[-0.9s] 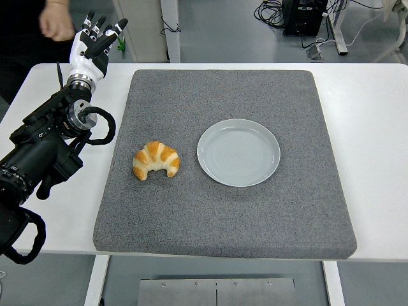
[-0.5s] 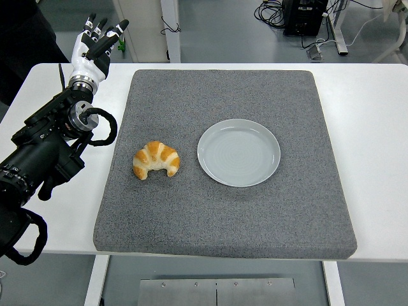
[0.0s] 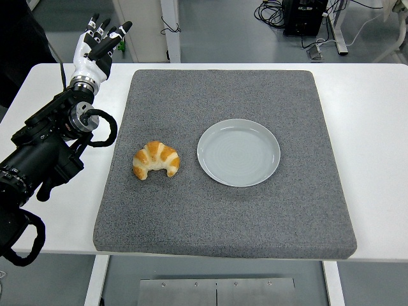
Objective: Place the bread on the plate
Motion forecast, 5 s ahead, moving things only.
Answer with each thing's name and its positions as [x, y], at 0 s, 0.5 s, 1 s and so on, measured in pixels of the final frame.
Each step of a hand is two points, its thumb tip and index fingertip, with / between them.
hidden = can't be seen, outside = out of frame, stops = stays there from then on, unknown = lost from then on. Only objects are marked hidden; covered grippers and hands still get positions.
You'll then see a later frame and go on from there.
golden croissant: [156, 159] [156, 159] [156, 159] [156, 159] [156, 159] [156, 159] [156, 159] [156, 159] [156, 159] [158, 160] [155, 132]
white and black robot hand: [131, 23]/[98, 15] [146, 24]/[113, 4] [162, 56]/[133, 20] [165, 107]/[151, 56] [164, 147]/[163, 90] [163, 166]/[169, 109] [158, 172]/[167, 116] [157, 172]/[169, 118] [165, 172]/[176, 136] [166, 170]/[178, 148] [162, 142]/[174, 121]

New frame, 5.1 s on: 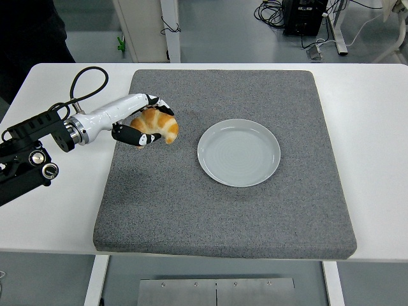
golden croissant: [154, 126] [163, 94] [202, 84] [233, 97] [247, 123] [244, 142] [240, 150] stops
white and black robot hand: [161, 136]/[173, 115] [170, 105]/[184, 82] [208, 96]/[224, 73] [238, 109]/[256, 88] [252, 134]/[269, 116] [249, 152]/[265, 135] [245, 161]/[261, 145] [243, 164]/[263, 139] [239, 161]/[266, 107] [229, 118]/[237, 59] [197, 61]/[178, 8]

